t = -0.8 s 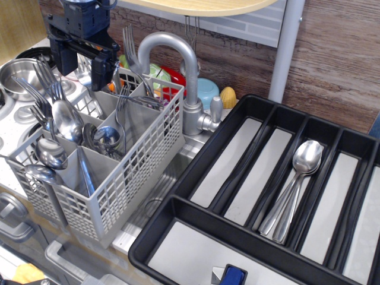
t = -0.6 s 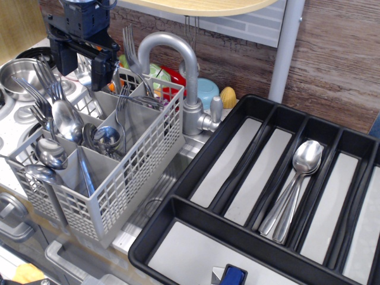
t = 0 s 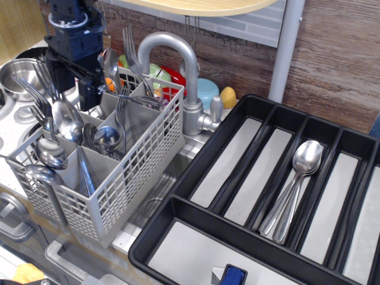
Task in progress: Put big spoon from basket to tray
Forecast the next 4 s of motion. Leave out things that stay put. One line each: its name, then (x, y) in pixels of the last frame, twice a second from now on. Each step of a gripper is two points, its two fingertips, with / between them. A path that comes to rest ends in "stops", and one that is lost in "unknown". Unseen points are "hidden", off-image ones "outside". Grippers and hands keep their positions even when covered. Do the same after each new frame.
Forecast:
big silver spoon: (77, 148) (76, 149) (75, 149) (78, 139) (87, 88) (183, 22) (252, 76) (278, 119) (273, 155)
black robot gripper: (62, 92)/(87, 110) (55, 100)/(78, 117) (56, 105)/(76, 120) (66, 99)/(83, 110) (93, 40)/(106, 50) outside (283, 47)/(294, 43) (278, 73)/(289, 68) (270, 116)/(280, 111)

